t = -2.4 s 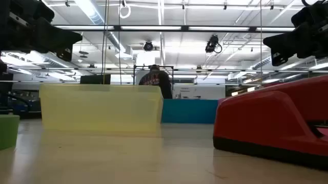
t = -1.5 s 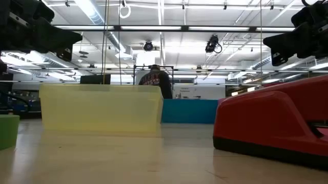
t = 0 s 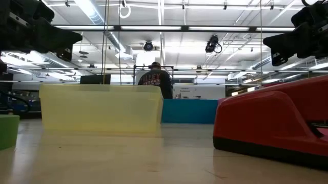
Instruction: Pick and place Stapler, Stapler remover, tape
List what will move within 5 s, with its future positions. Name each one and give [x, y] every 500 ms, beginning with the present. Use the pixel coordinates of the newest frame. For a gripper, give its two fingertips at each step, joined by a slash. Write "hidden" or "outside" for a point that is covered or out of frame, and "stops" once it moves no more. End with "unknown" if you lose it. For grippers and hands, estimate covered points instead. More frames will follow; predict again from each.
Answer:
robot's right gripper: [265, 42]/[265, 42] [265, 42]/[265, 42] [265, 42]/[265, 42] [265, 42]/[265, 42] [265, 42]/[265, 42] [264, 41]/[264, 41] [260, 34]/[260, 34] [264, 7]/[264, 7] outside outside outside

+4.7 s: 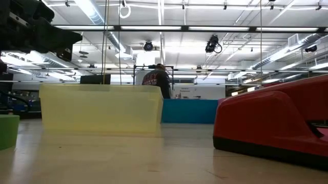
robot's right gripper: outside outside [231, 16]/[231, 16] [227, 43]/[227, 43] [220, 42]/[220, 42] [218, 42]/[218, 42] [223, 61]/[224, 61] [227, 76]/[236, 78] [226, 91]/[241, 92] [226, 102]/[242, 103] [223, 105]/[239, 108]

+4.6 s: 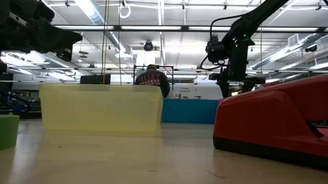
small pink stapler: hidden hidden hidden hidden hidden [235, 98] [219, 76] [211, 78] [204, 85] [201, 94] [204, 103]
robot's right gripper: [226, 103]/[242, 104] [222, 105]/[238, 107] [229, 110]/[242, 111] [230, 110]/[238, 111] [230, 110]/[238, 111] [228, 99]/[235, 100] [214, 75]/[221, 77] [201, 60]/[207, 62] [194, 77]/[200, 79] [195, 99]/[202, 100] [196, 106]/[203, 106]

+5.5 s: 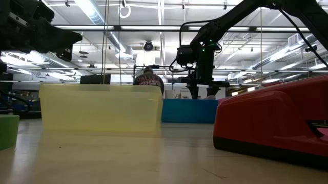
robot's right gripper: [195, 106]/[207, 106] [194, 92]/[206, 94] [197, 85]/[209, 88] [199, 82]/[210, 84] [217, 78]/[228, 81] [233, 85]/[245, 87] [240, 89]/[249, 90] [245, 89]/[246, 90] [245, 90]/[252, 90] [253, 95]/[256, 94] [266, 111]/[264, 109]

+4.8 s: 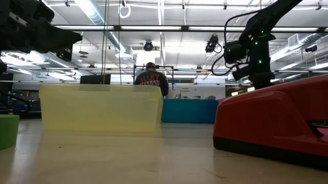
robot's right gripper: [263, 105]/[262, 104] [265, 113]/[261, 109] [257, 115]/[254, 112] [254, 115]/[252, 112] [250, 111]/[251, 108] [251, 112]/[252, 109] [252, 116]/[253, 114] [249, 116]/[251, 114] stops

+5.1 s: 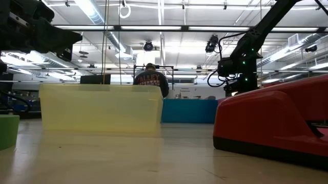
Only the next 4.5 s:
robot's right gripper: [250, 115]/[250, 115] [249, 113]/[249, 113] [249, 102]/[249, 102] [249, 89]/[249, 89] [249, 87]/[249, 87] [243, 86]/[243, 86] [244, 79]/[244, 79] [248, 76]/[248, 76] [251, 91]/[251, 91] [253, 92]/[252, 93]

